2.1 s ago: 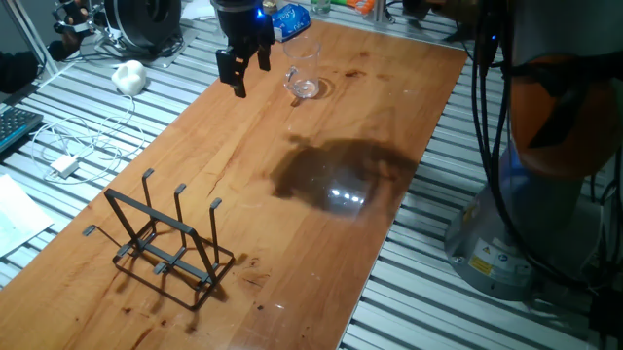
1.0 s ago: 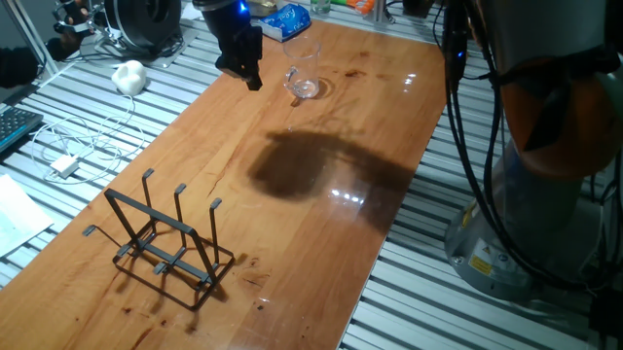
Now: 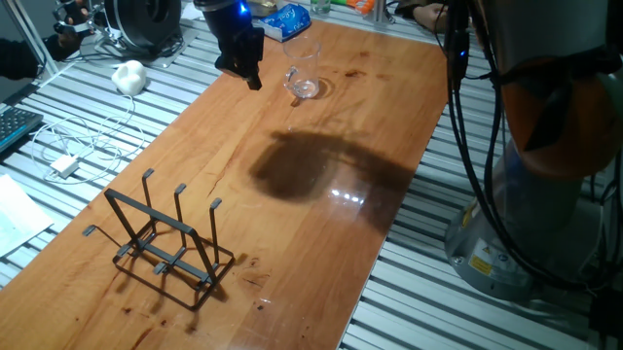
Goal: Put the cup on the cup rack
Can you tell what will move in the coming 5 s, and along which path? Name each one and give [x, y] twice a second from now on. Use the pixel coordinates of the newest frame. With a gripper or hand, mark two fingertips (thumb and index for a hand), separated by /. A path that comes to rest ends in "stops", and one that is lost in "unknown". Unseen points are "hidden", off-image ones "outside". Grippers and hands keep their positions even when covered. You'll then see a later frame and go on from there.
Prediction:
clear plastic cup: [303, 69] [303, 69] [303, 69] [303, 69] [312, 70] [324, 70] [332, 71] [328, 73] [289, 66] [313, 79] [343, 87]
human hand on the right: [428, 25]/[416, 15] [428, 25]/[415, 15] [427, 23]/[414, 15] [431, 14]/[422, 16] [396, 26]/[388, 30] [352, 43]/[345, 48] [318, 55]/[311, 61] [323, 53]/[316, 57] [305, 52]/[297, 51] [323, 60]/[315, 61] [345, 65]/[337, 66]
gripper: [255, 87]/[255, 87] [256, 88]/[256, 88] [256, 87]/[256, 87] [255, 87]/[255, 87] [254, 91]/[261, 83] [262, 90]/[274, 76] [273, 83]/[282, 70] [281, 69]/[288, 57] [286, 50]/[292, 38] [265, 47]/[274, 36] [255, 62]/[265, 50]

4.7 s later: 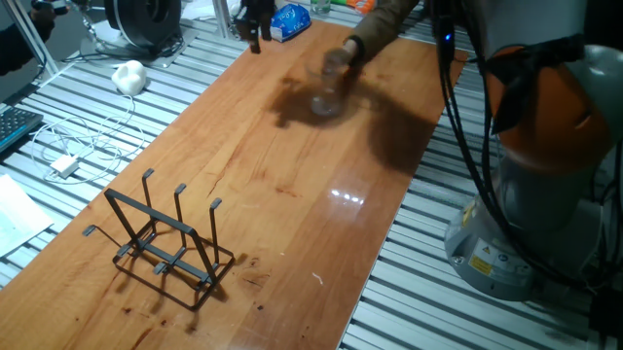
clear plastic cup: [325, 85] [355, 88] [318, 74] [294, 63] [285, 57] [273, 49] [273, 47] [277, 47] [283, 47] [287, 48] [291, 52]
human hand on the right: [333, 64]/[325, 66] [353, 66]/[345, 66] [324, 54]/[317, 51] [305, 46]/[299, 43] [298, 41]/[291, 39] [295, 37]/[289, 30] [299, 28]/[291, 19] [296, 29]/[286, 17] [301, 28]/[291, 17] stops
gripper: [256, 51]/[266, 40] [263, 67]/[274, 55] [287, 69]/[296, 56] [316, 61]/[321, 47] [313, 50]/[318, 37] [288, 52]/[295, 39] [270, 63]/[279, 51] [273, 81]/[285, 67] [283, 92]/[295, 78] [293, 79]/[304, 66] [286, 72]/[296, 61]

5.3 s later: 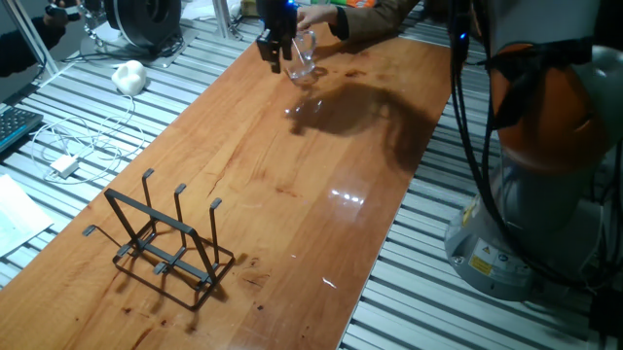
clear plastic cup: [295, 54] [312, 62] [329, 70] [339, 89] [324, 77] [325, 77] [327, 77] [329, 77] [327, 79] [313, 84] [302, 92]
human hand on the right: [300, 27]/[291, 18] [315, 40]/[305, 35] [330, 53]/[318, 52] [342, 74]/[331, 78] [336, 68]/[319, 65] [338, 70]/[322, 66] [342, 66]/[329, 57] [346, 60]/[338, 47] [349, 55]/[345, 38] outside outside
gripper: [272, 72]/[283, 61] [265, 91]/[276, 79] [277, 84]/[288, 71] [290, 74]/[298, 62] [300, 61]/[307, 49] [300, 66]/[306, 57] [303, 68]/[306, 62] [302, 69]/[305, 64] [293, 69]/[296, 64] [283, 72]/[287, 67] [271, 84]/[276, 79]

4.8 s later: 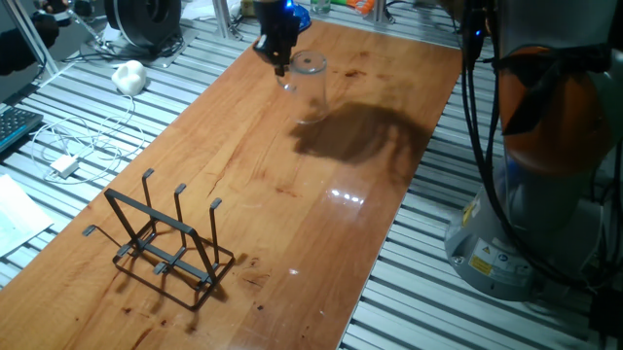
clear plastic cup: [308, 86] [296, 98] [297, 98] [295, 100] [290, 107] [276, 116] [258, 127] [244, 143] [237, 150] [238, 150] [243, 147]
gripper: [281, 73]/[285, 69] [270, 84]/[276, 80] [270, 85]/[275, 80] [270, 85]/[275, 80] [267, 89]/[272, 85] [253, 98]/[260, 94] [239, 106]/[246, 102] [224, 123]/[233, 119] [219, 127]/[229, 124] stops

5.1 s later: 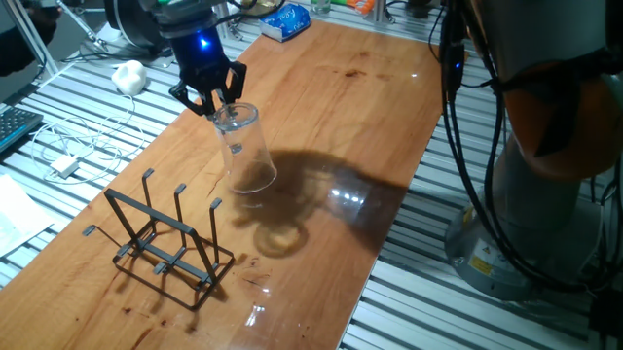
clear plastic cup: [244, 147] [234, 156] [229, 173] [222, 186] [223, 200] [224, 206] [226, 211] [227, 215] [226, 221] [226, 227] [226, 232]
gripper: [221, 128]/[230, 124] [213, 133]/[223, 130] [211, 147]/[221, 144] [206, 159]/[216, 156] [208, 171]/[219, 169] [212, 180]/[222, 178] [213, 182]/[223, 181] [214, 182]/[223, 179] [214, 183]/[224, 179] [212, 196]/[222, 193] [212, 199]/[222, 197]

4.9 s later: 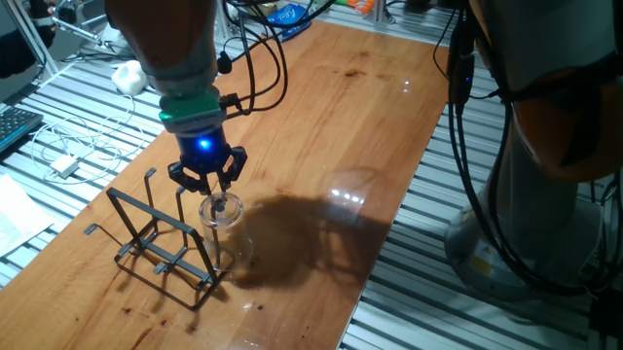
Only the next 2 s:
gripper: [212, 199]/[222, 197] [213, 201]/[222, 199] [208, 201]/[223, 197] [200, 190]/[226, 183] [203, 175]/[227, 164]

